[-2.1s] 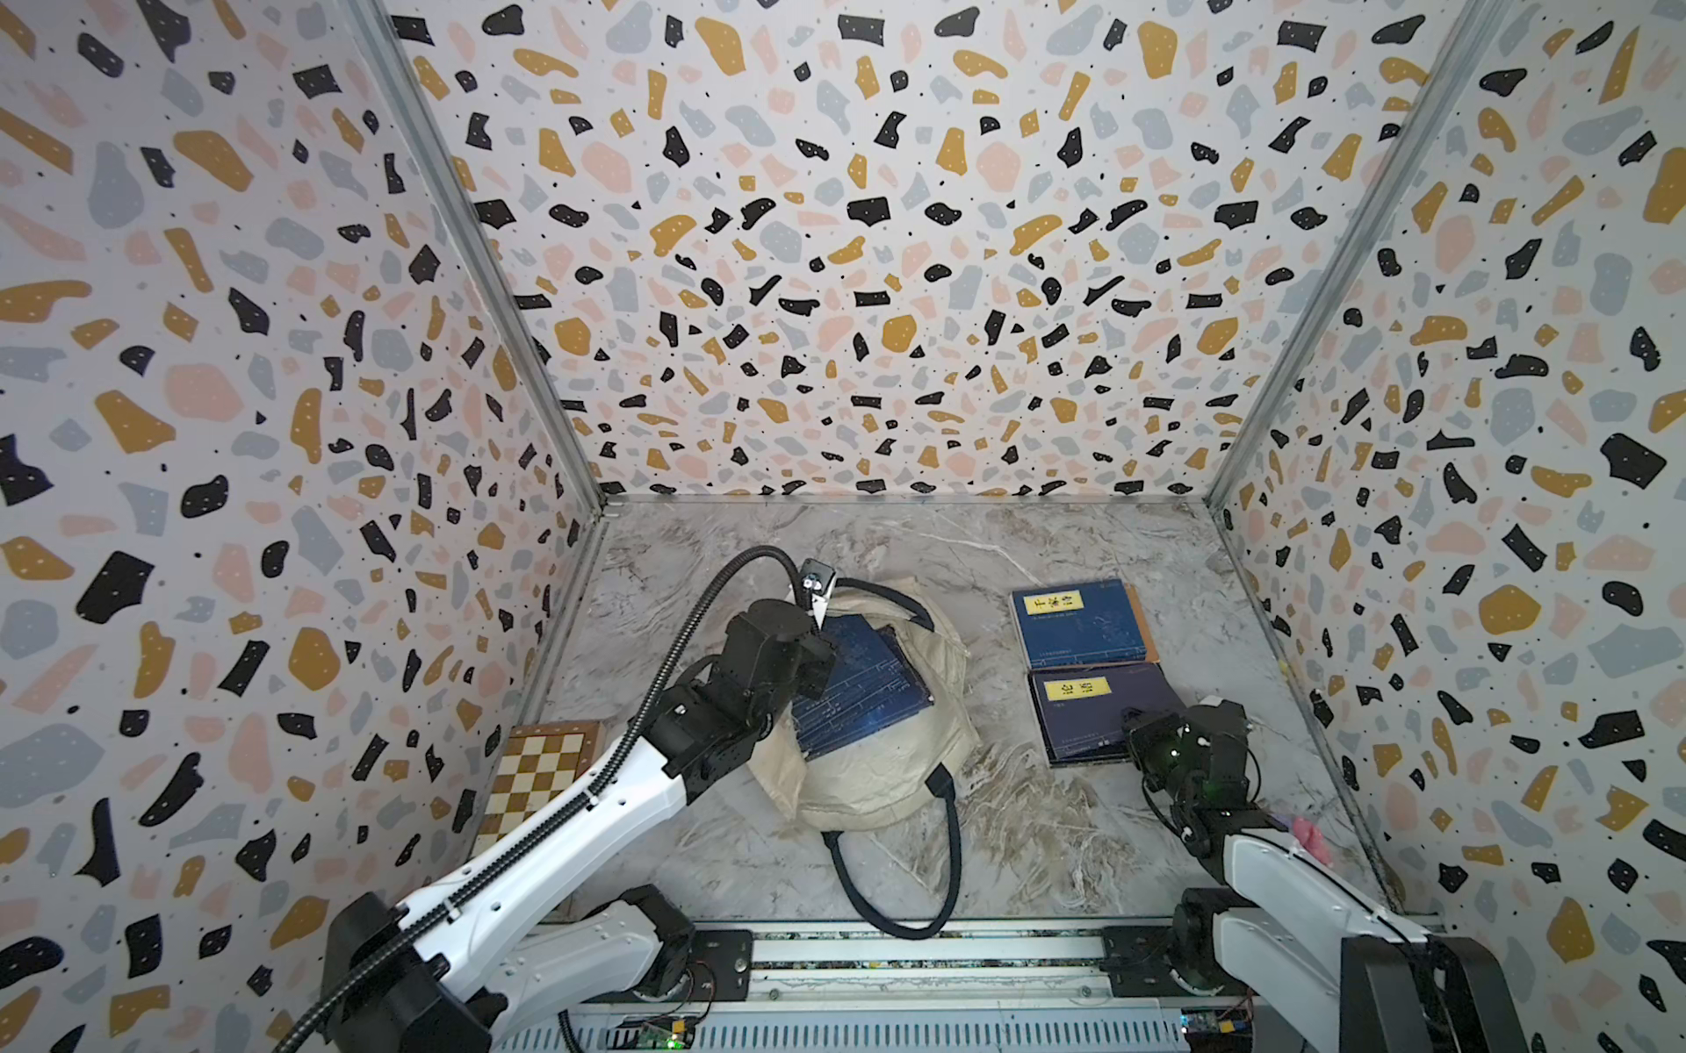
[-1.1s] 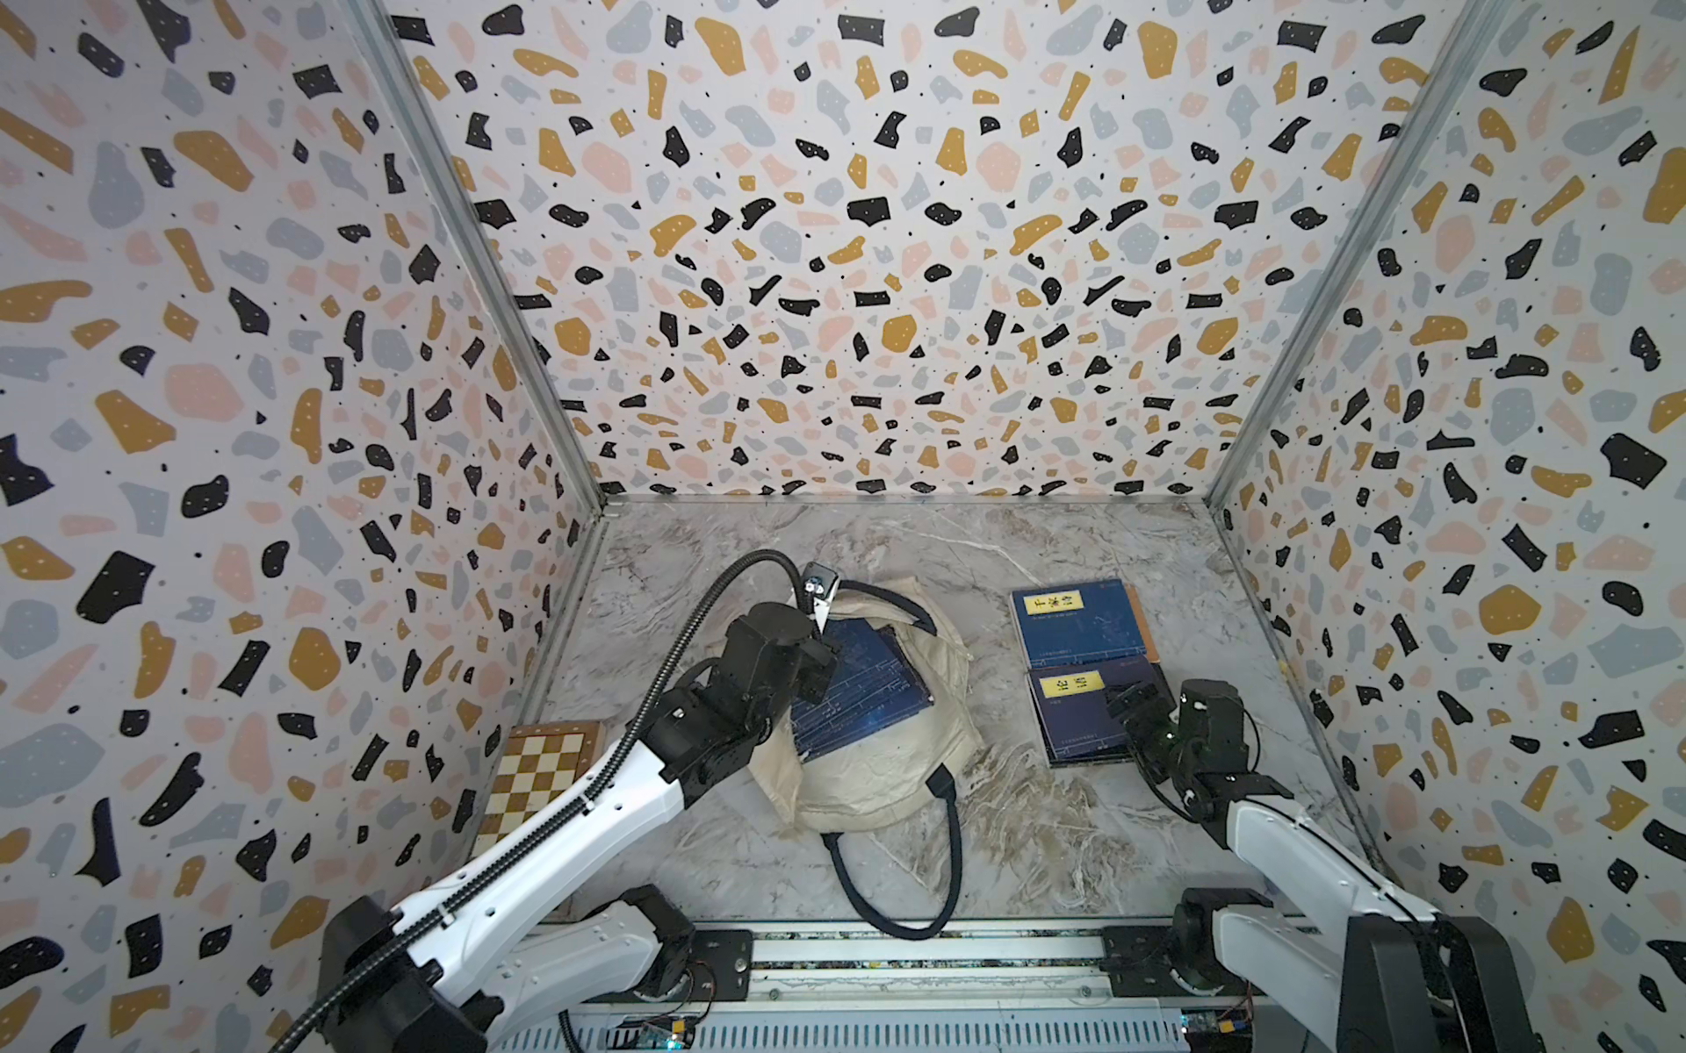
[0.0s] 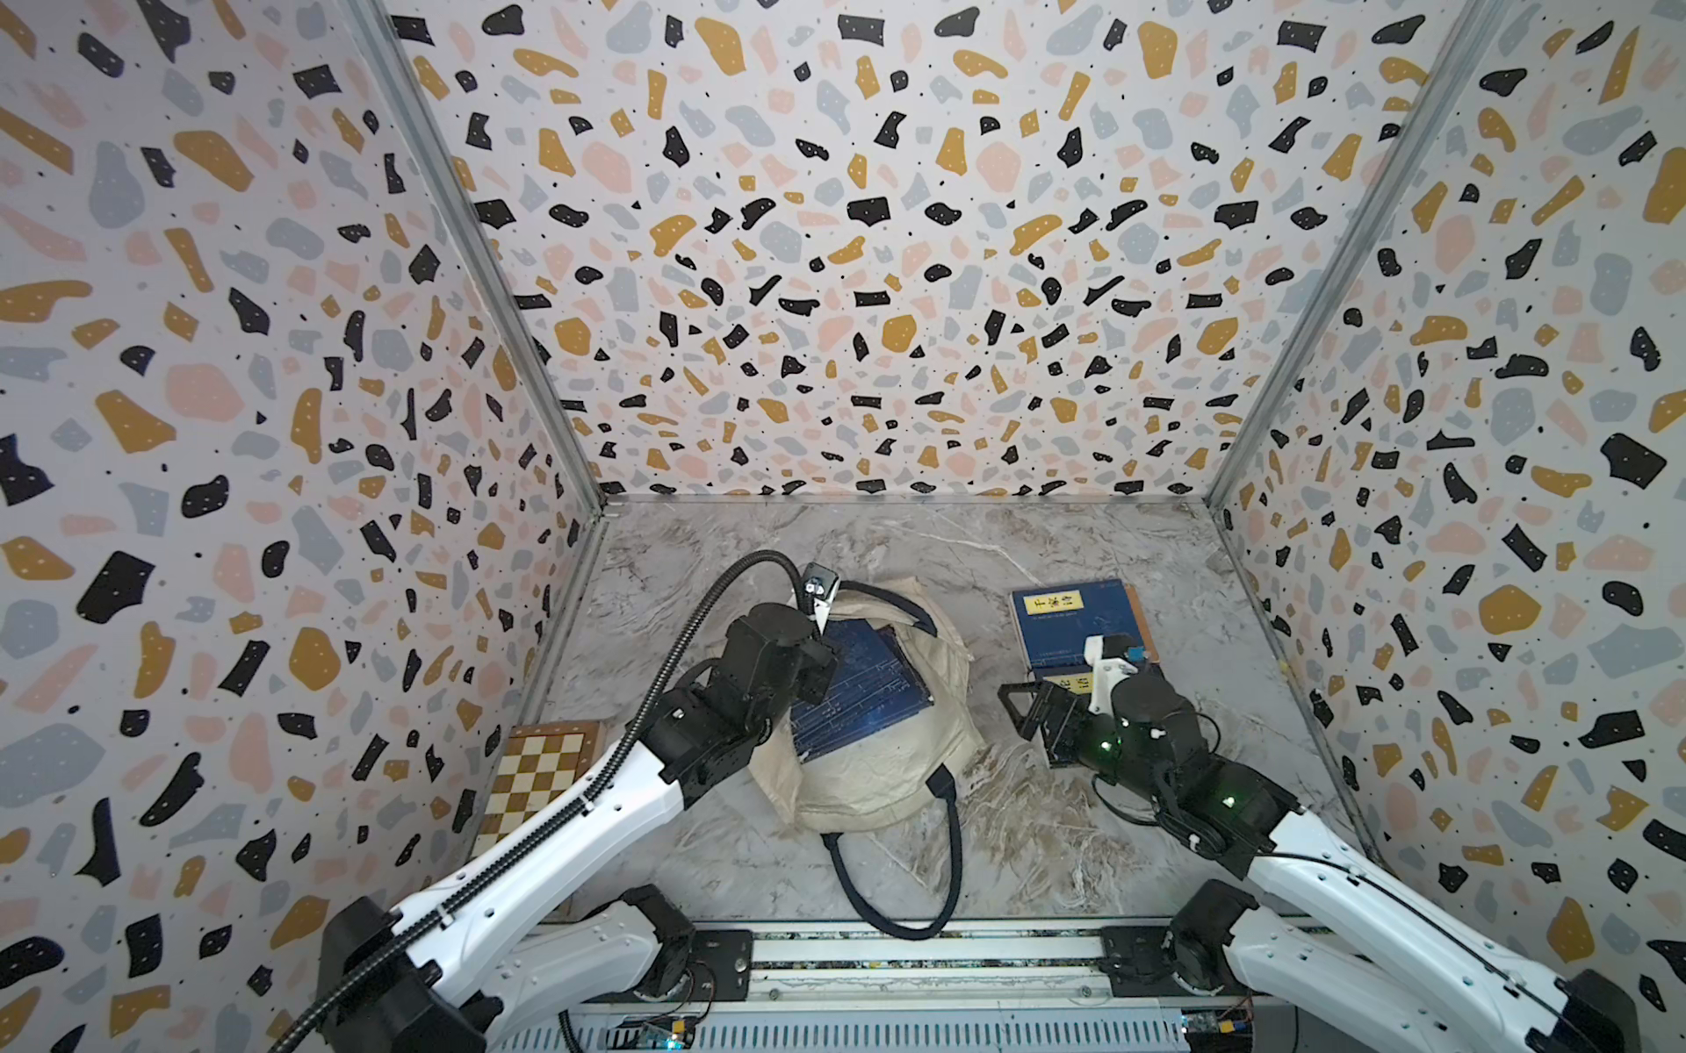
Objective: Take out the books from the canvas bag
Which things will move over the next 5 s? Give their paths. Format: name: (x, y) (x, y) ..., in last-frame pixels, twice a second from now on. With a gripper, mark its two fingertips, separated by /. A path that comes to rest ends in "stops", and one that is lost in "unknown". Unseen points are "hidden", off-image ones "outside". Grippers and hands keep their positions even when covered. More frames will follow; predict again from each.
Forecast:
robot's right gripper: (1005, 690)/(1050, 712) (908, 721)/(959, 728) (864, 719)/(913, 727) (850, 738)/(897, 745) (829, 768)/(880, 768) (814, 726)/(861, 734) (807, 700)/(852, 717) (822, 690)/(843, 700) (823, 687)/(838, 691) (823, 676)/(834, 679) (817, 652)/(835, 658)

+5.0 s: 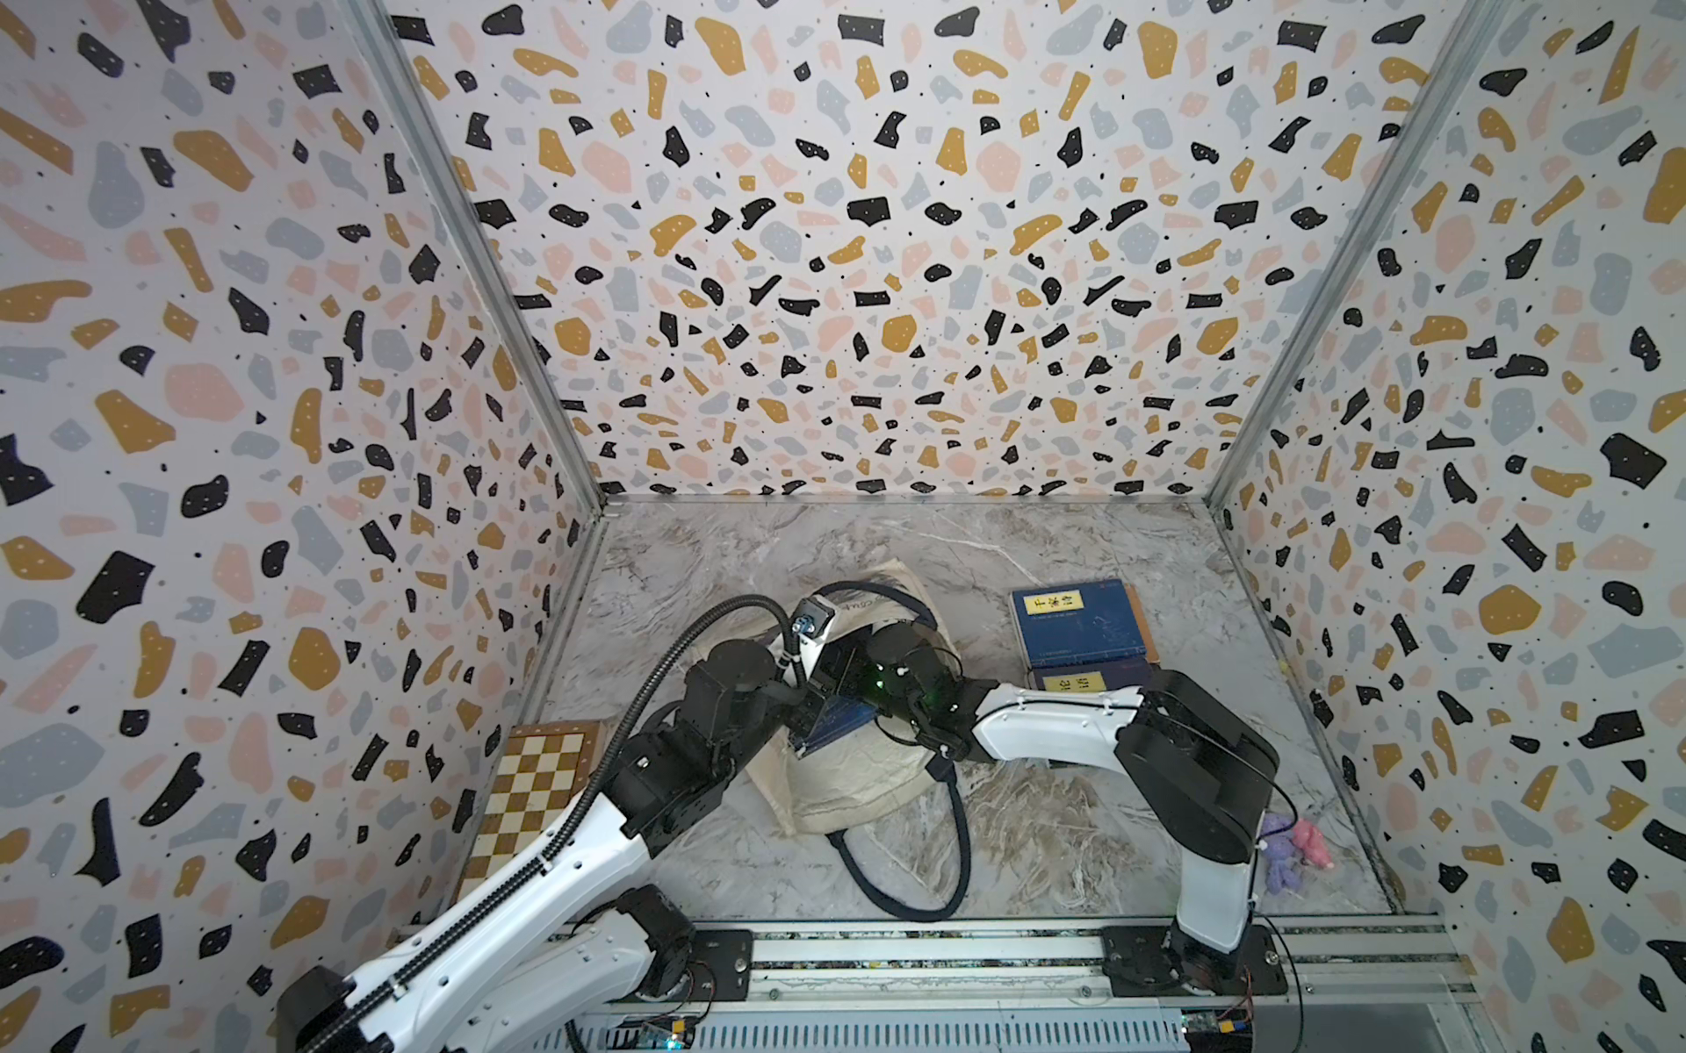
cream canvas bag: (851, 706) (849, 708) (847, 719) (867, 729) (888, 724) stops
blue book with yellow label: (827, 687) (828, 688) (835, 696) (860, 723) (876, 725) (874, 717) (882, 763) (869, 778) (930, 709) (1014, 669) (1080, 688)
robot's left gripper: (827, 646)/(828, 647) (824, 643)/(825, 645) (825, 636)/(827, 637) (841, 630)/(844, 632) (844, 628)/(845, 629) (824, 622)/(826, 623) (820, 621)/(822, 622) (822, 623)/(824, 624) (821, 622)/(823, 623) (822, 618)/(824, 619) (829, 593)/(831, 594)
robot's right gripper: (817, 652)/(835, 658) (810, 647)/(815, 649) (836, 672)/(841, 673) (878, 719)/(883, 717) (888, 712)/(892, 710) (882, 709)/(887, 706) (886, 760)/(889, 756) (866, 781)/(869, 776) (929, 733)/(931, 727) (1075, 633)/(1079, 633) (1126, 678)/(1129, 683)

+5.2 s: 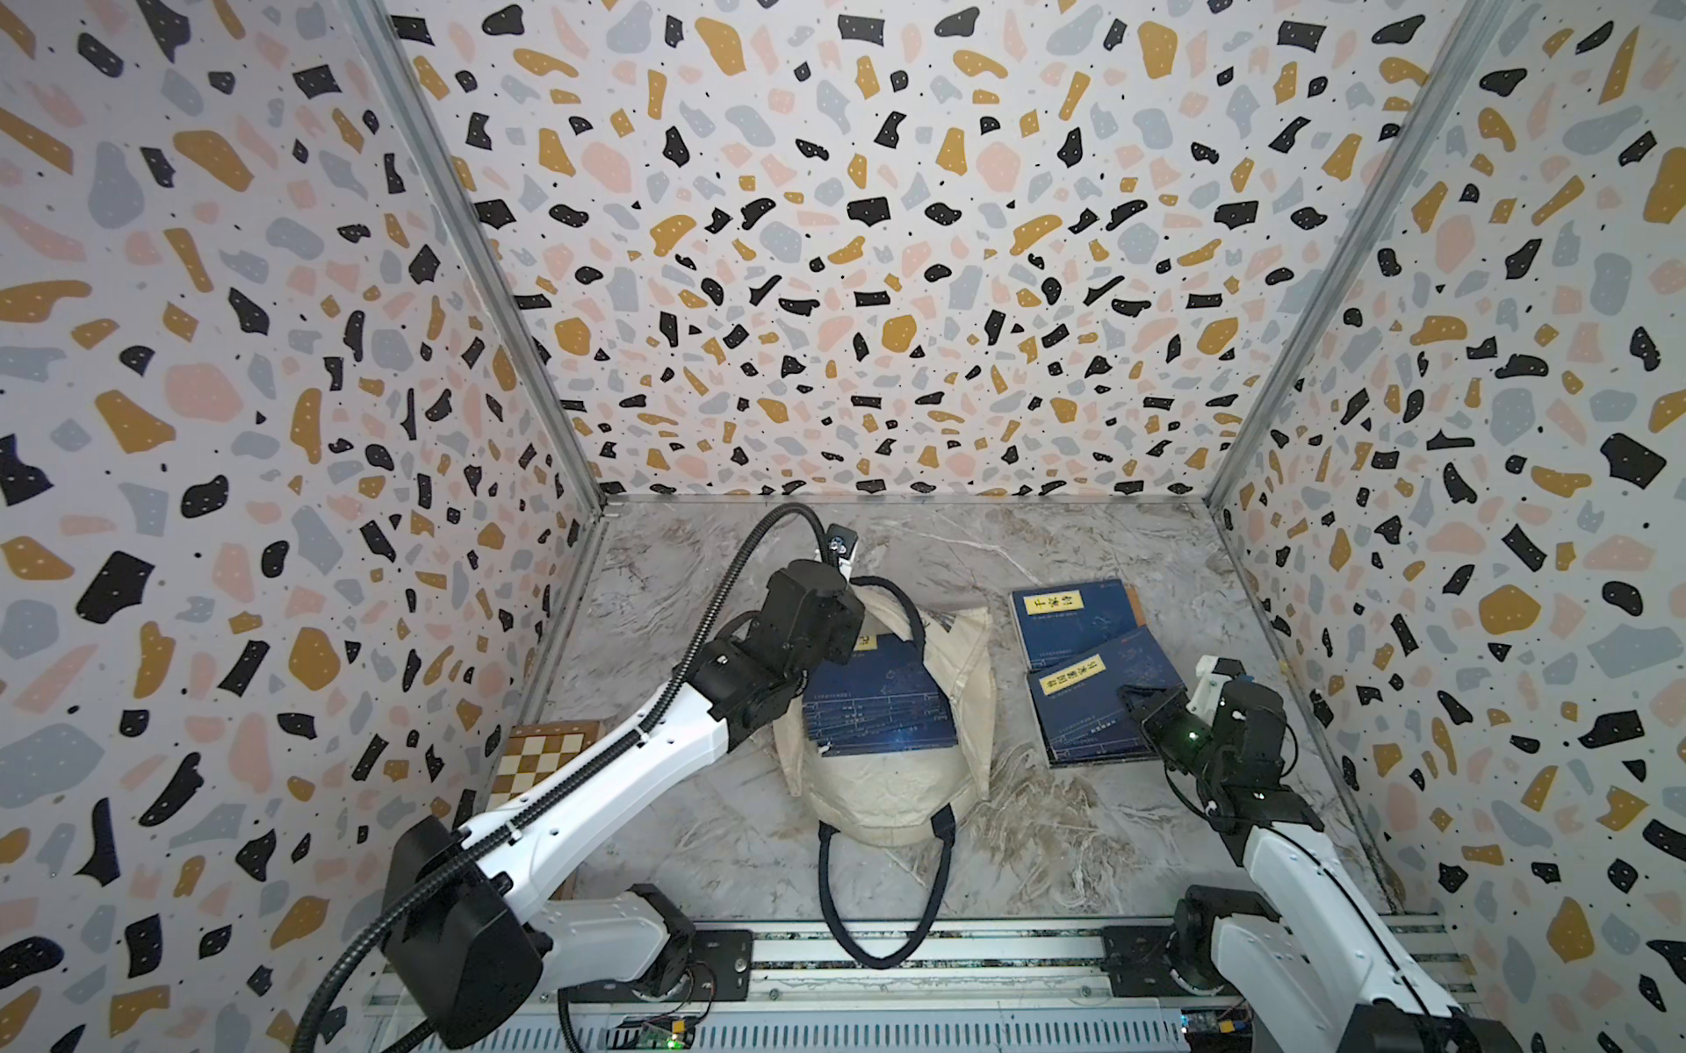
robot's right gripper: (1120, 689)/(1122, 694) (1124, 705)/(1126, 710) (1116, 699)/(1128, 725) (1113, 689)/(1138, 732) (1114, 688)/(1147, 731) (981, 715)/(1023, 723) (850, 819)/(903, 804) (849, 751)/(899, 753) (850, 708)/(893, 723) (849, 682)/(885, 701) (852, 674)/(884, 700)

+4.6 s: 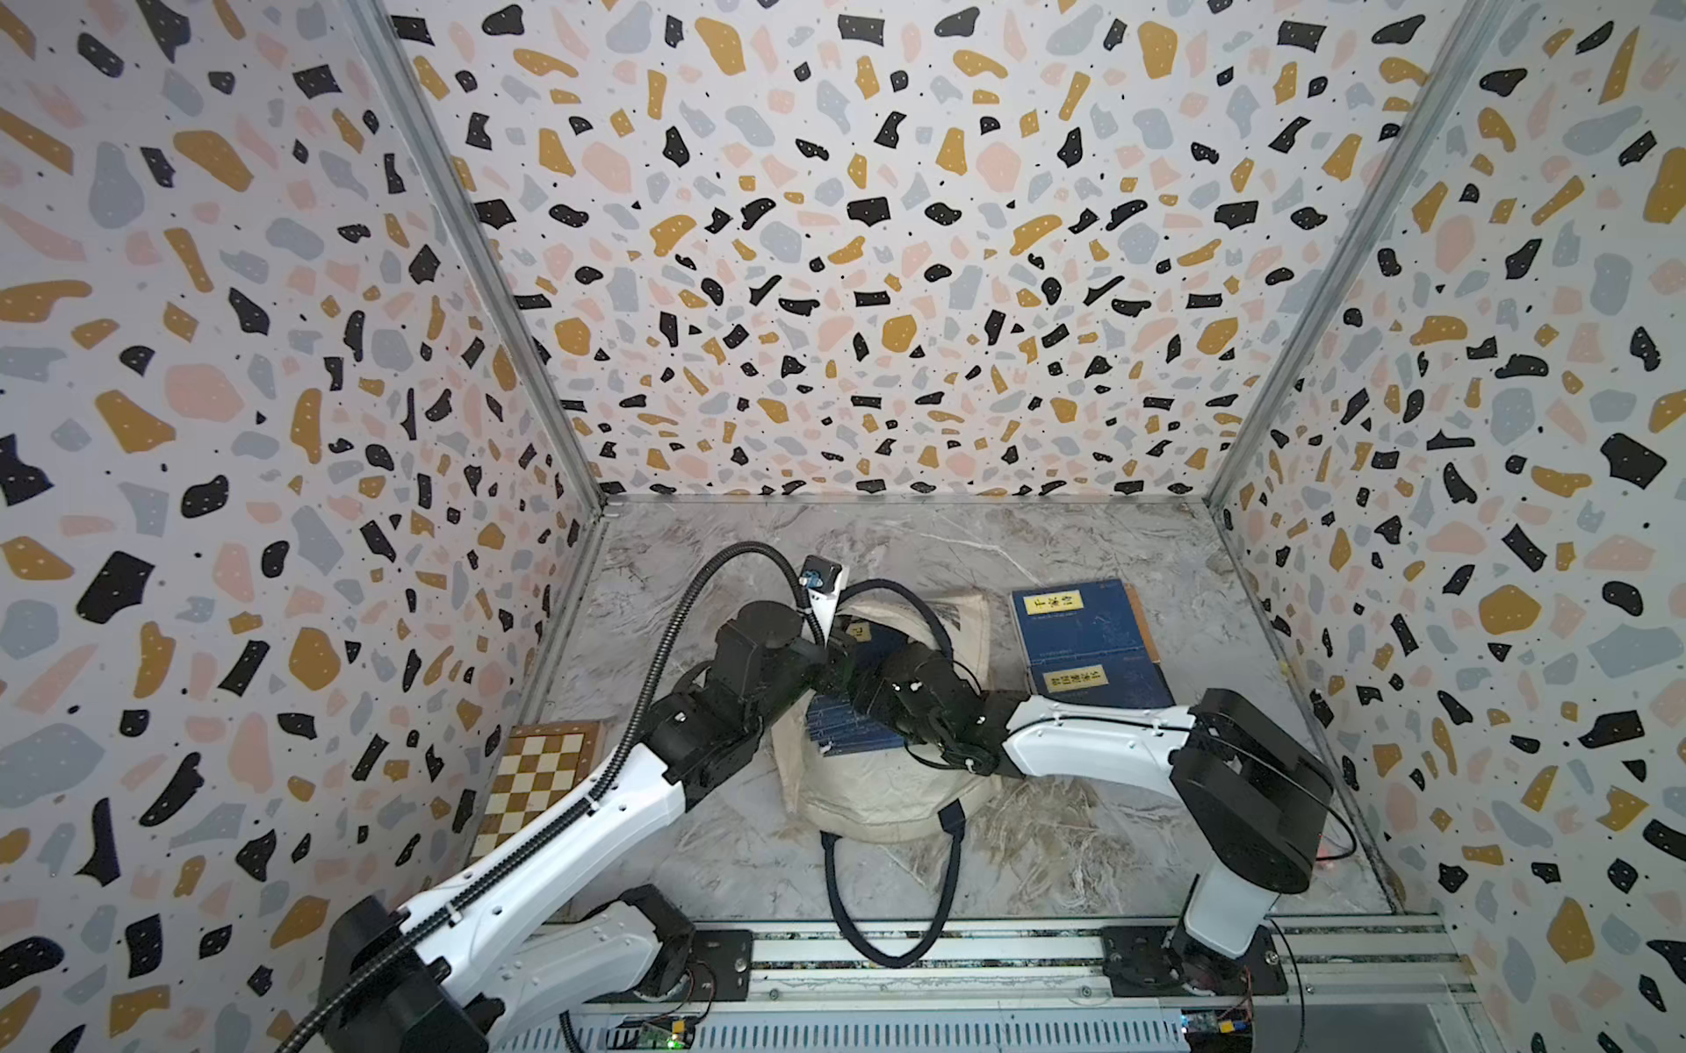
cream canvas bag: (882, 721) (881, 713) (878, 699) (872, 692) (874, 692) (872, 688) stops
blue book with yellow label: (872, 692) (870, 687) (862, 678) (854, 674) (855, 674) (854, 673) stops
robot's right gripper: (851, 680)/(885, 700) (852, 674)/(883, 700) (851, 659)/(873, 674) (836, 630)/(852, 639) (851, 663)/(877, 677) (845, 655)/(868, 669) (840, 643)/(857, 652) (824, 617)/(839, 624) (844, 651)/(870, 663) (841, 654)/(864, 667) (843, 649)/(856, 655)

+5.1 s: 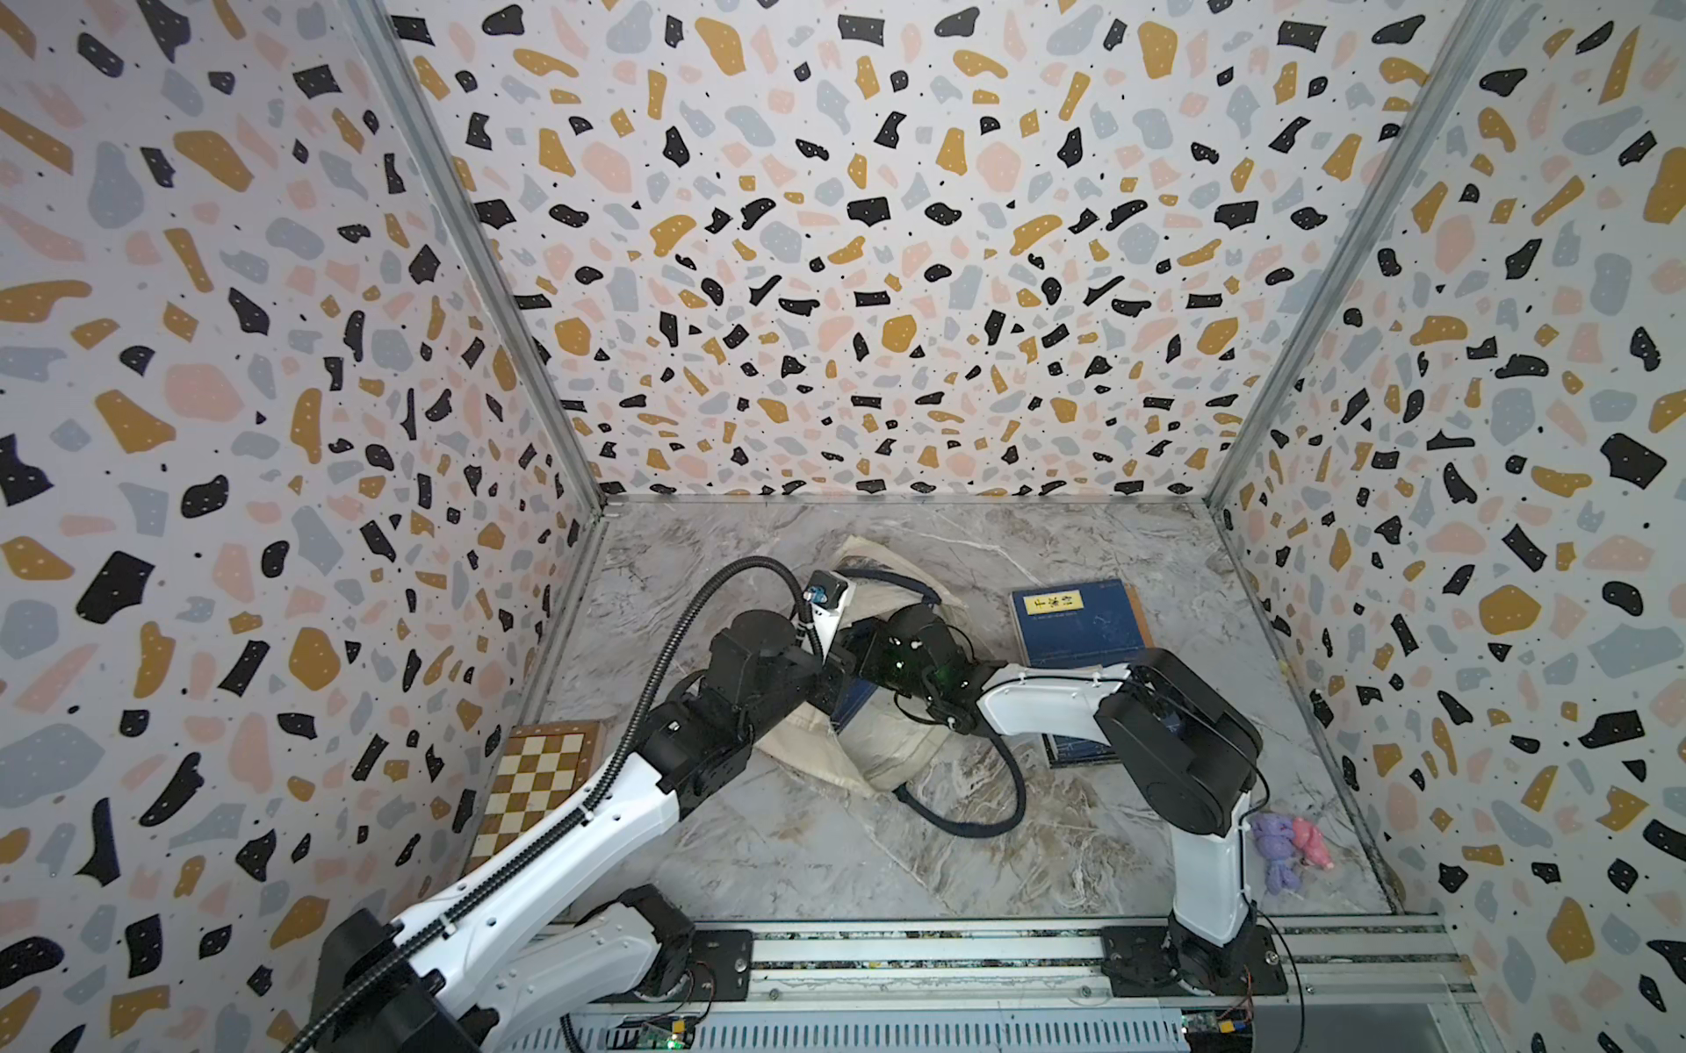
blue book with yellow label: (840, 669) (838, 669) (839, 672) (848, 681) (856, 690) (861, 702) (880, 693) (899, 684) (996, 635) (1072, 606) (1093, 606)
robot's left gripper: (854, 633)/(856, 634) (856, 637)/(858, 638) (861, 642)/(863, 643) (855, 634)/(857, 635) (851, 616)/(853, 617) (836, 613)/(838, 613) (826, 611)/(828, 612) stops
robot's right gripper: (841, 646)/(853, 652) (824, 639)/(845, 645) (813, 627)/(820, 628) (848, 637)/(853, 638) (887, 654)/(892, 655) (877, 680)/(882, 680) (860, 704)/(865, 701) (911, 696)/(916, 693) (1028, 643)/(1032, 641) (1143, 603)/(1147, 606) (1123, 602)/(1126, 606)

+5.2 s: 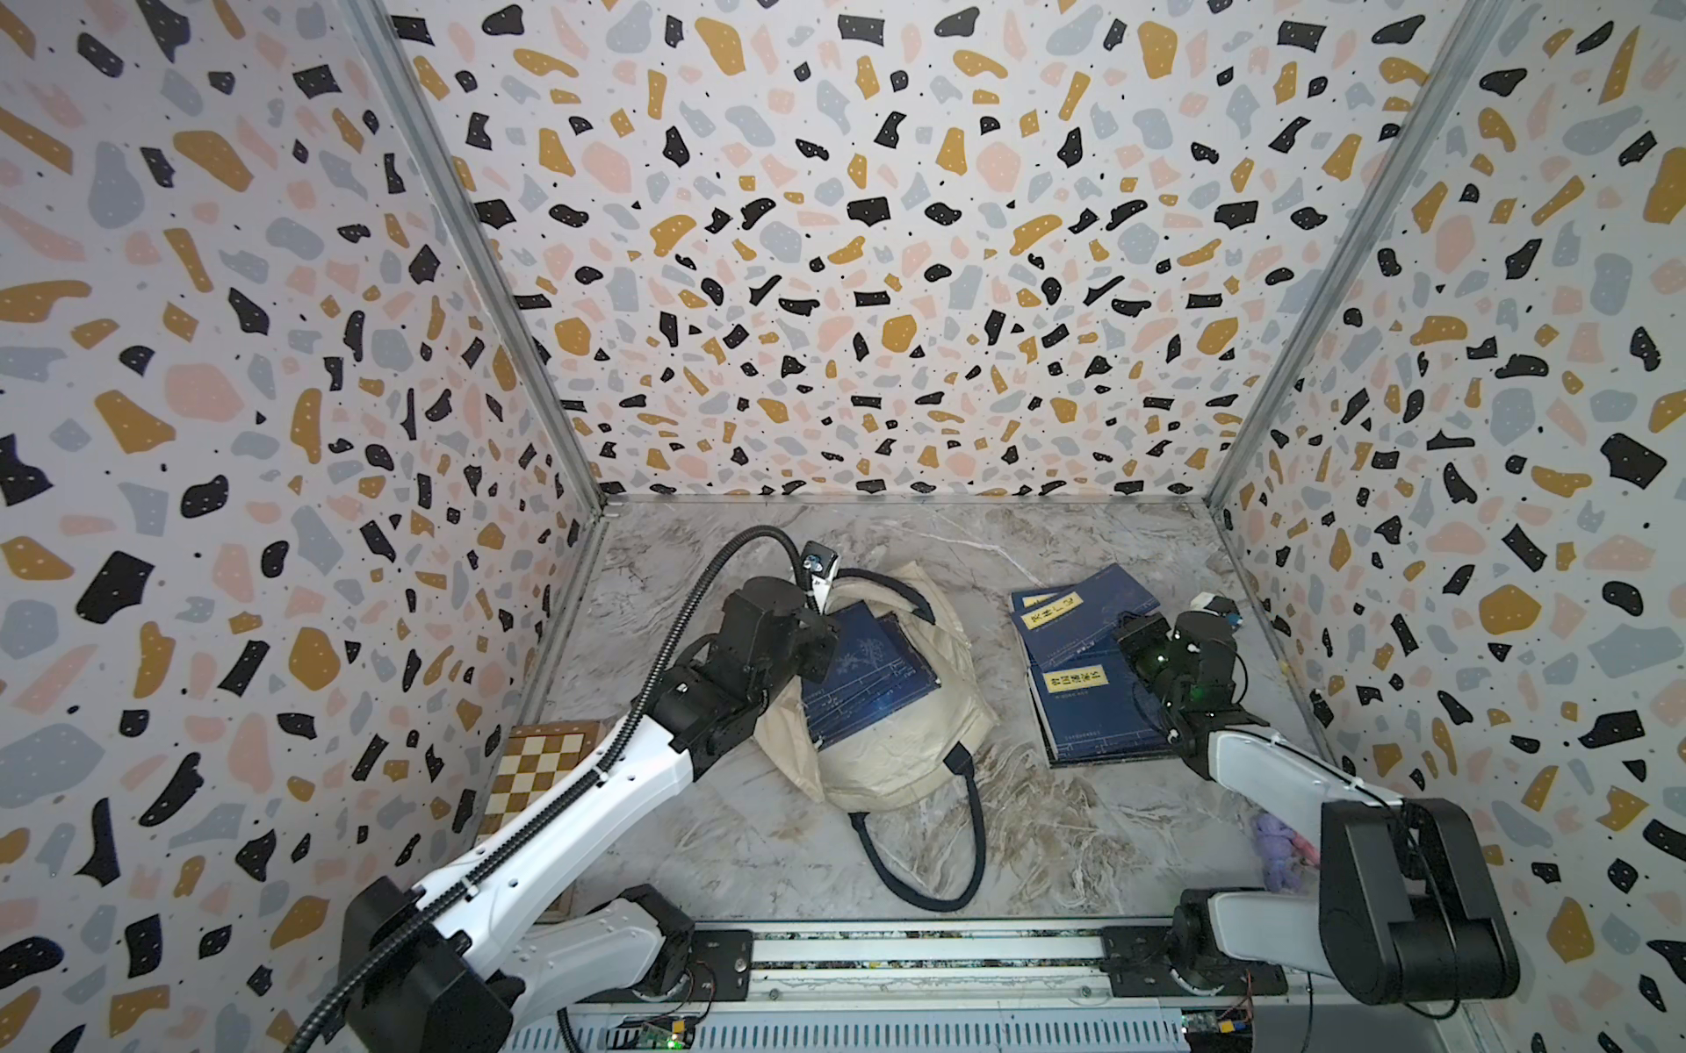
robot's right gripper: (1121, 614)/(1124, 619) (1119, 607)/(1121, 612) (1112, 608)/(1118, 626) (1111, 617)/(1122, 651) (1019, 627)/(1043, 649) (913, 751)/(947, 756) (846, 708)/(880, 714) (850, 677)/(878, 686) (844, 660)/(865, 665) (817, 635)/(834, 638) (828, 644)/(833, 646)

